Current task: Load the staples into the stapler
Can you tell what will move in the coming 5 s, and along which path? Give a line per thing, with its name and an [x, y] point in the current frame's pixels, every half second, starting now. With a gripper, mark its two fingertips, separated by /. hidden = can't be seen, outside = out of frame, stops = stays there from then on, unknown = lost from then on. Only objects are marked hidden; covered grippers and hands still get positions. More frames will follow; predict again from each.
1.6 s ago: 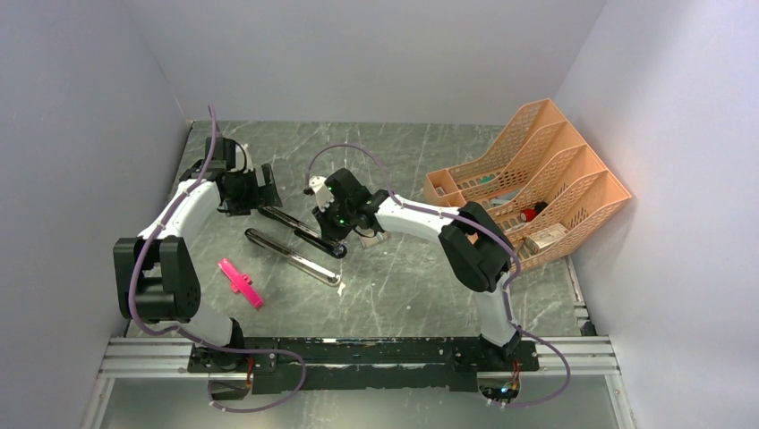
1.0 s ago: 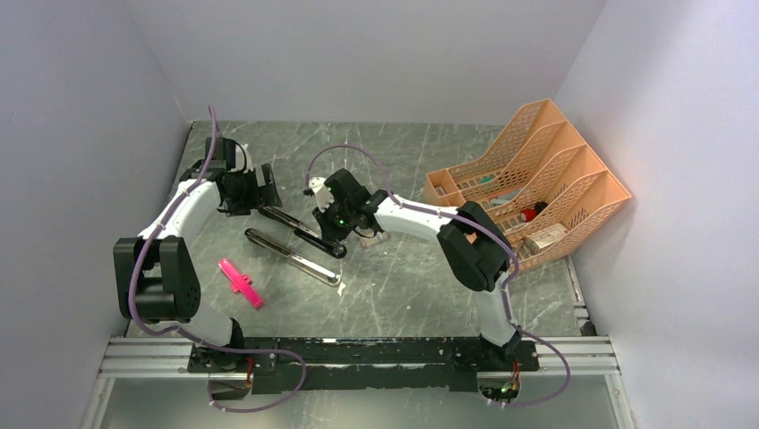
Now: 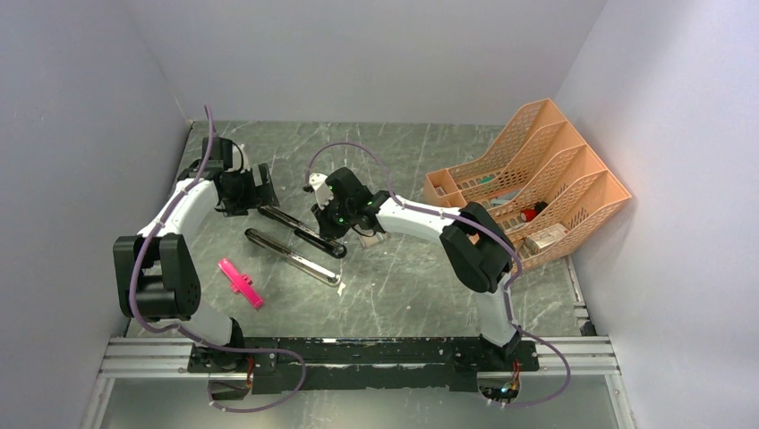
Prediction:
robot's right gripper: [321, 234]/[324, 232] [321, 236]/[324, 233] [322, 236]/[324, 234] [322, 238]/[324, 236] [322, 238]/[324, 236] [322, 238]/[324, 236] [321, 237]/[323, 235] [321, 237]/[324, 235] [321, 238]/[324, 236] [318, 247]/[320, 245] [336, 232]/[339, 229]

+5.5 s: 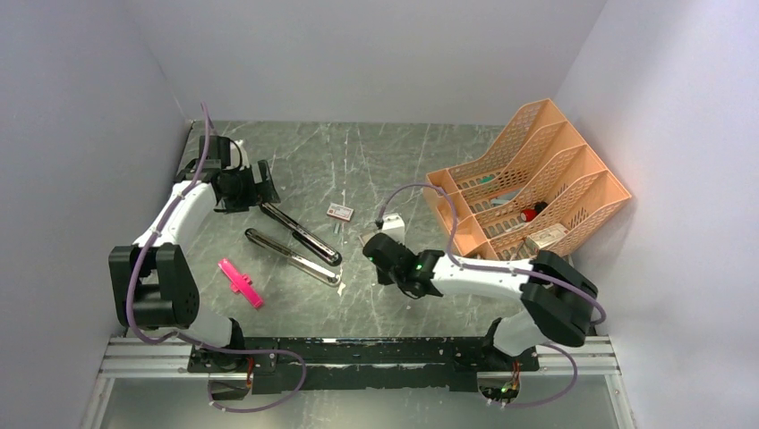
black stapler body: [301, 233] [301, 233] [301, 233] [301, 233] [301, 233] [301, 233] [308, 234] [314, 233] stops
robot's left gripper: [251, 208]/[280, 200] [252, 208]/[282, 200] [252, 208]/[282, 200] [261, 204]/[288, 193] [272, 220]/[298, 204] [272, 227]/[297, 210] [292, 215]/[318, 201] [310, 210]/[337, 199] [317, 211]/[344, 202] [274, 186]/[304, 176] [263, 192]/[294, 185]
robot's right gripper: [380, 269]/[383, 268] [372, 275]/[381, 274] [364, 258]/[377, 254] [338, 245]/[345, 240] [340, 242]/[343, 239] [335, 246]/[338, 244] [325, 253]/[328, 251] [319, 261]/[322, 258] [319, 261]/[324, 254] [368, 236]/[381, 220] [387, 277]/[393, 255]

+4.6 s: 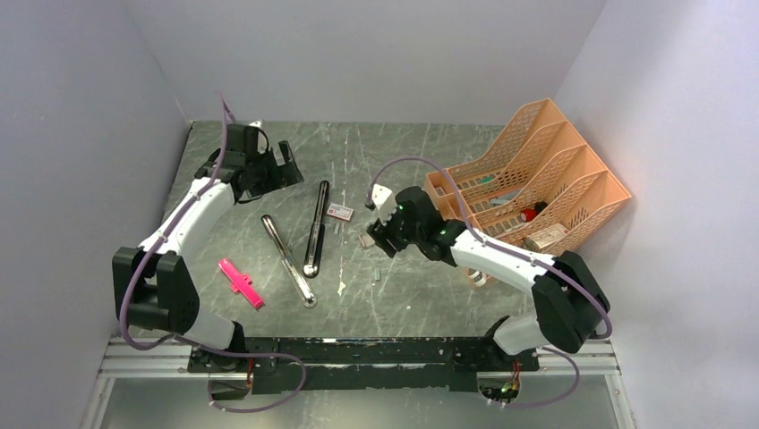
robot's left gripper: [272, 188]/[303, 179] [262, 192]/[293, 184] [255, 191]/[285, 183] [251, 191]/[282, 183] [251, 191]/[281, 183] [251, 192]/[281, 183] [251, 192]/[281, 183] [251, 192]/[281, 183] [250, 194]/[280, 185] [238, 198]/[267, 186] [237, 199]/[265, 186]
robot's right gripper: [376, 243]/[389, 227] [389, 282]/[393, 260] [382, 279]/[383, 257] [378, 279]/[376, 257] [378, 284]/[376, 263] [377, 282]/[375, 264] [376, 280]/[375, 267] [376, 279]/[375, 269] [340, 233]/[344, 225] [319, 229]/[324, 221] [312, 239]/[315, 231]

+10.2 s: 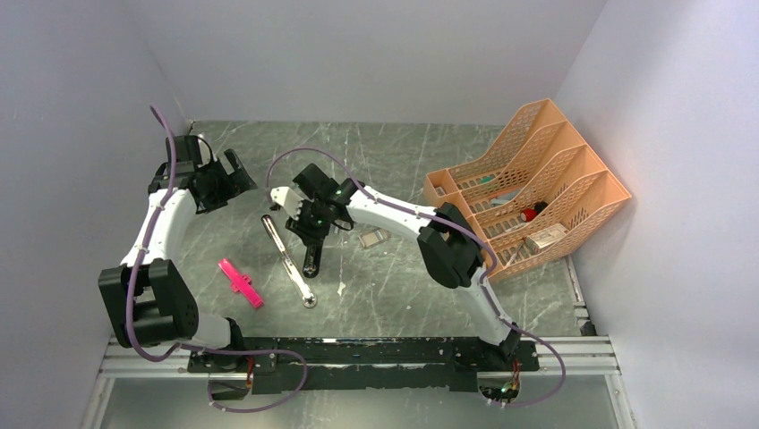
robot's right gripper: [306, 244]/[308, 235] [310, 247]/[312, 238] [311, 247]/[313, 238] [307, 228]/[310, 218] [308, 231]/[310, 222] [310, 238]/[312, 229] [311, 243]/[313, 234] stops

